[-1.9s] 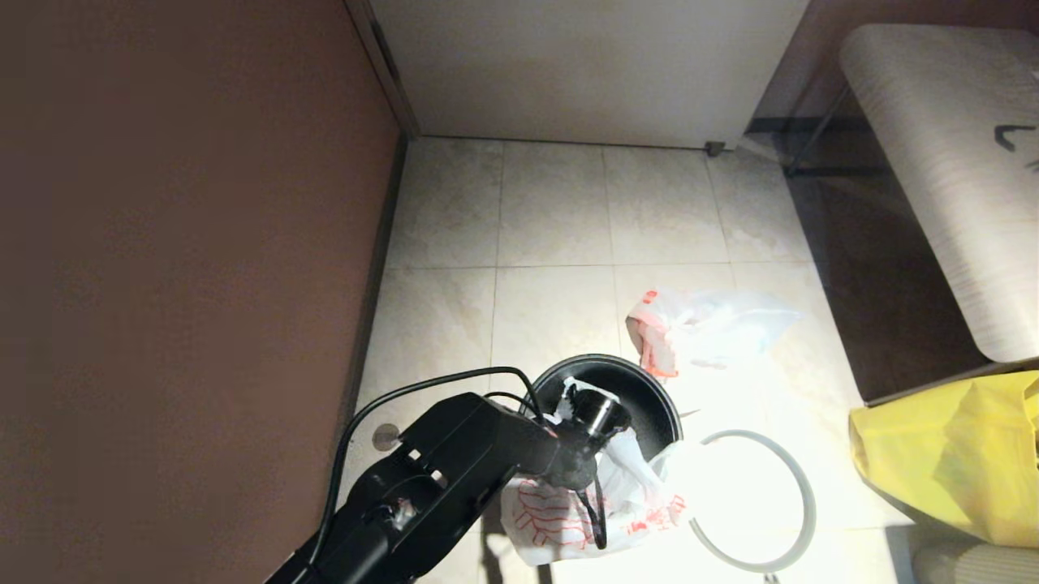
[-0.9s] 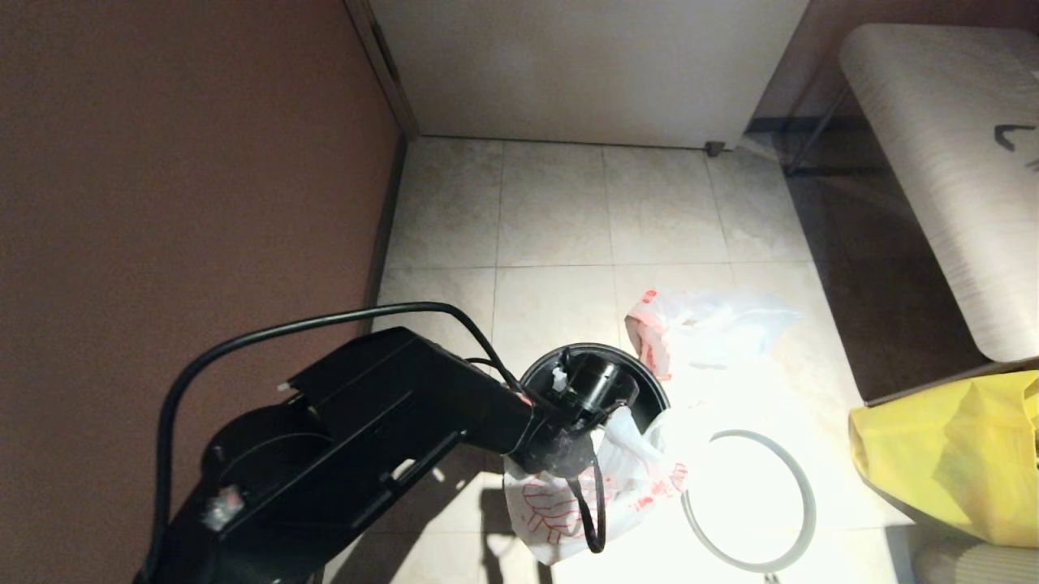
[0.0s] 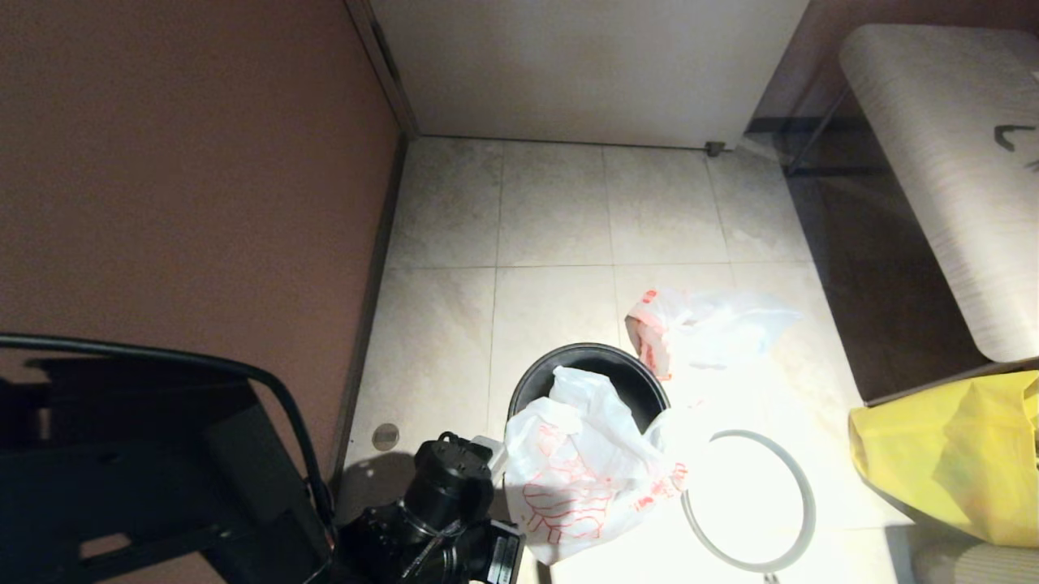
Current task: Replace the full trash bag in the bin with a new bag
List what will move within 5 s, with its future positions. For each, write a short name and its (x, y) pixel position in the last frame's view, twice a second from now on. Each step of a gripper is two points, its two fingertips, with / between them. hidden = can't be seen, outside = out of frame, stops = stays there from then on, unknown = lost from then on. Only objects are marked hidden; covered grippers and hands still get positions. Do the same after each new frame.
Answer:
robot's left gripper: (511, 528)/(512, 529) (472, 522)/(490, 537) (476, 499)/(507, 535) (504, 492)/(539, 540) (520, 499)/(548, 539) (526, 533)/(526, 534) (523, 543)/(524, 545) (518, 542)/(519, 543) (509, 527)/(533, 560) (526, 508)/(557, 556) (542, 503)/(568, 543)

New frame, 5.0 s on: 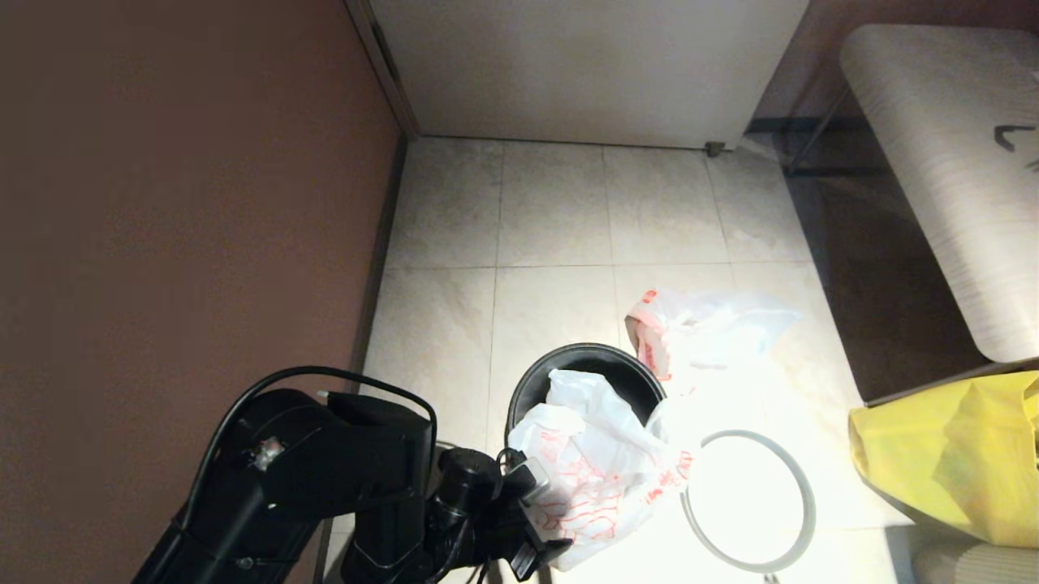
white plastic bag with red print: (591, 472) (594, 469) (591, 472) (596, 470) (612, 459) (618, 449) stops
robot's left gripper: (542, 503)/(568, 543) (553, 523)/(554, 524) (547, 531)/(548, 532) (546, 532)/(546, 533) (577, 464)/(578, 465) (580, 390)/(581, 390) (566, 387)/(567, 388) (574, 389)/(575, 389) (557, 395)/(572, 400) (524, 388)/(574, 401) (483, 465)/(513, 476)

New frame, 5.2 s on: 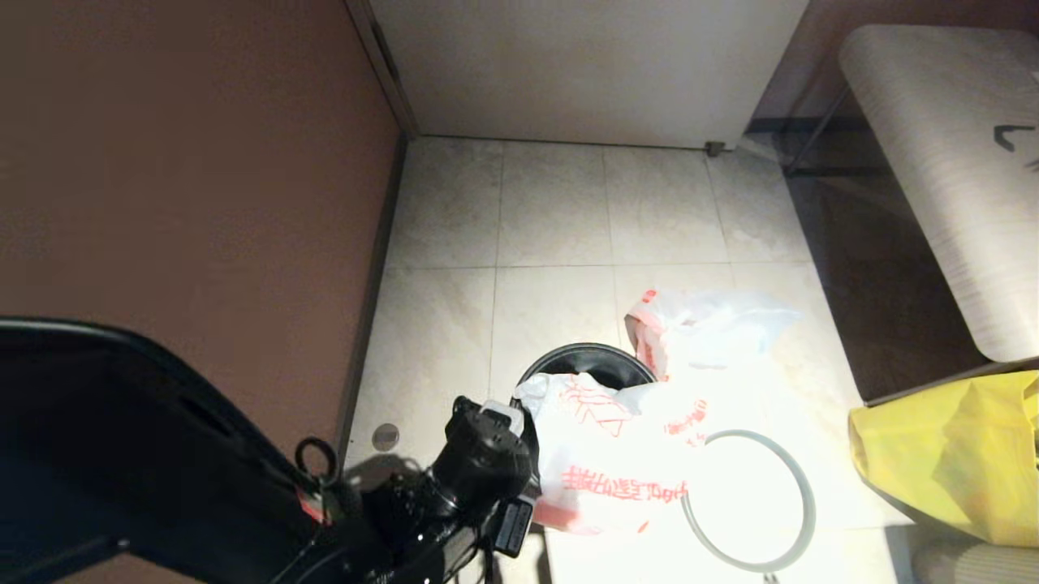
white plastic bag with red print: (612, 451) (612, 451) (613, 457) (614, 461) (614, 460) (613, 452) (611, 448) (612, 450) (611, 445) (616, 431) (616, 414)
robot's left gripper: (500, 488)/(501, 489) (510, 477)/(542, 497) (502, 494)/(553, 534) (488, 523)/(546, 576) (502, 516)/(557, 574) (506, 443)/(564, 488) (518, 416)/(580, 459) (541, 453)/(579, 484) (559, 462)/(560, 462) (575, 392)/(576, 392) (565, 335)/(566, 335)

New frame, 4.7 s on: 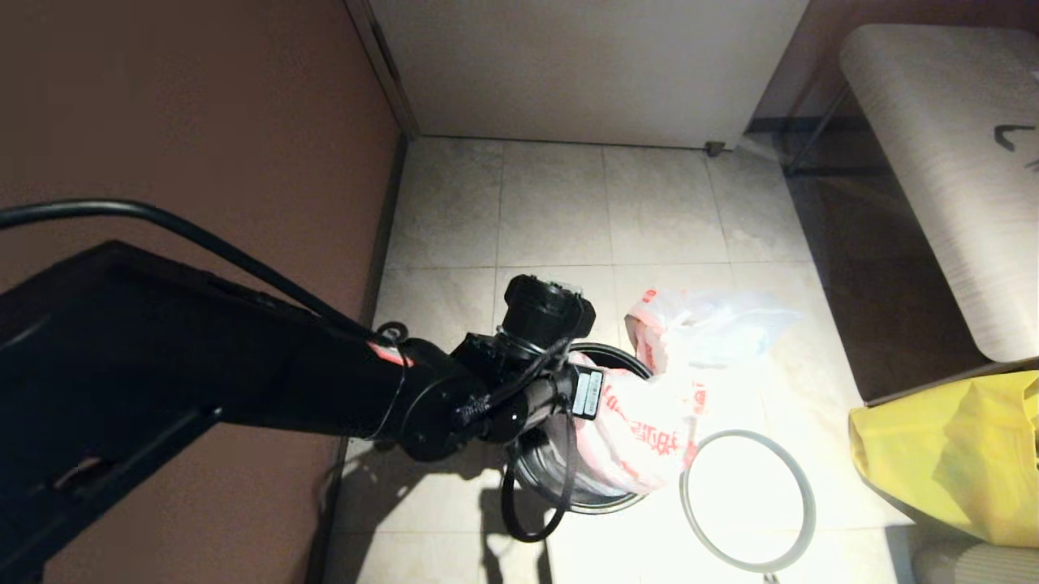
white plastic bag with red print: (619, 425) (614, 409) (616, 411) (613, 400) (606, 378) (589, 357) (586, 367) (582, 367) (577, 364) (566, 354) (559, 356)
robot's left gripper: (573, 374)/(574, 375) (566, 326)/(567, 326) (576, 347)/(578, 347) (558, 313)/(559, 313) (522, 274)/(523, 274) (482, 266)/(483, 265) (487, 287)/(488, 287) (486, 286)/(488, 285) (478, 282)/(480, 282) (464, 288)/(466, 288) (454, 302)/(455, 302)
robot's right gripper: outside outside outside (1014, 383)/(1016, 383) (875, 405)/(877, 405) (803, 407)/(804, 407) (702, 401)/(721, 408) (612, 425)/(665, 447) (568, 380)/(625, 428) (580, 331)/(626, 392) (611, 308)/(652, 373)

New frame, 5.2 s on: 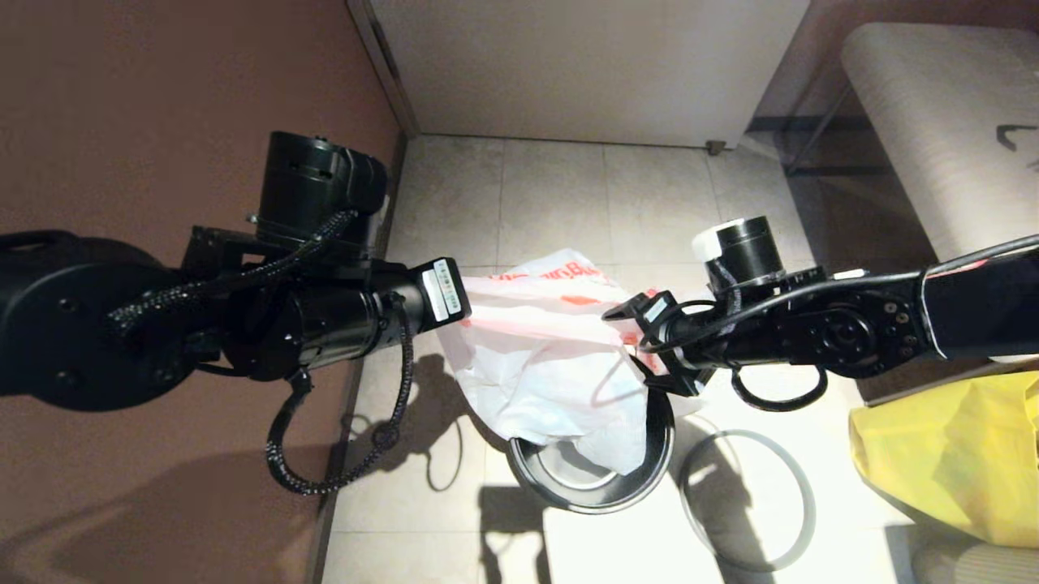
white plastic bag with red print: (557, 357) (558, 358) (558, 359) (560, 360) (558, 361) (580, 371) (597, 406) (611, 444) (595, 472) (586, 466) (565, 421)
black round trash bin: (588, 428) (588, 428) (588, 428) (588, 428) (588, 428) (588, 428) (588, 428) (588, 428) (588, 428) (586, 426) (562, 391)
robot's left gripper: (449, 301)/(451, 300) (451, 308)/(453, 308) (452, 310)/(453, 310) (459, 314)/(461, 314) (452, 315)/(454, 314) (480, 333)/(482, 333) (523, 297)/(525, 297) (497, 450)/(498, 451) (502, 504)/(503, 505) (499, 509)/(500, 509) (494, 463)/(495, 463)
robot's right gripper: (608, 313)/(650, 375) (607, 294)/(646, 354) (596, 282)/(634, 343) (590, 279)/(618, 324) (606, 293)/(607, 294) (669, 308)/(670, 309) (719, 399)/(721, 400) (710, 493)/(712, 493) (695, 532)/(696, 532) (663, 502)/(664, 502) (630, 454)/(631, 454)

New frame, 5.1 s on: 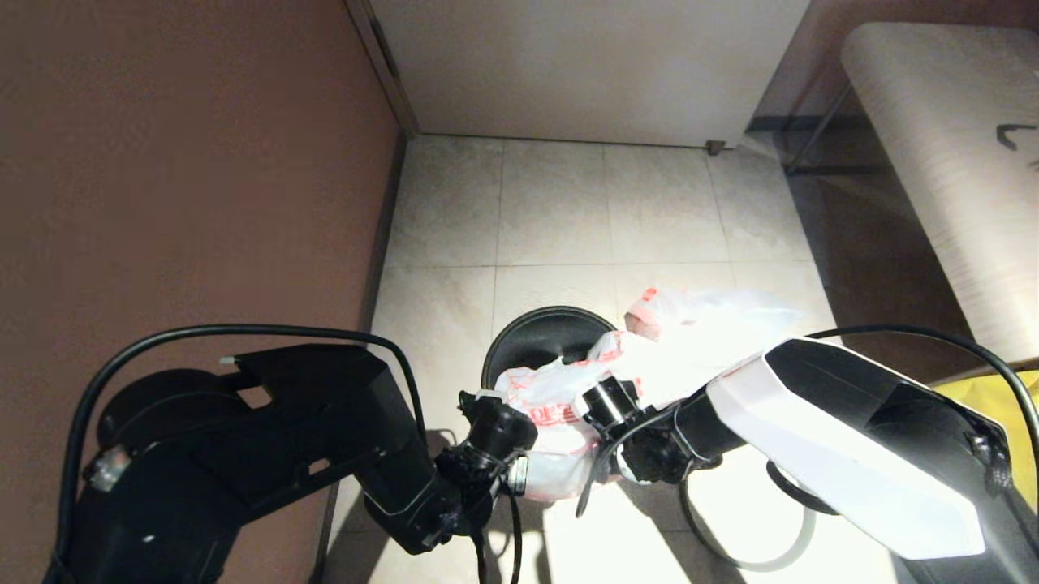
white plastic bag with red print: (562, 415) (557, 386) (552, 357) (550, 362) (541, 366) stops
black round trash bin: (558, 386) (545, 369) (531, 352) (531, 357) (525, 357) stops
robot's left gripper: (493, 455)/(494, 455) (454, 393)/(455, 393) (451, 385)/(452, 385) (453, 395)/(455, 395) (422, 407)/(463, 404) (418, 440)/(476, 427) (442, 432)/(500, 412) (440, 407)/(497, 384) (435, 411)/(495, 386) (434, 397)/(492, 371) (443, 386)/(499, 360)
robot's right gripper: (625, 446)/(626, 446) (594, 383)/(595, 383) (602, 389)/(603, 389) (601, 396)/(607, 396) (579, 404)/(619, 403) (573, 408)/(626, 407) stops

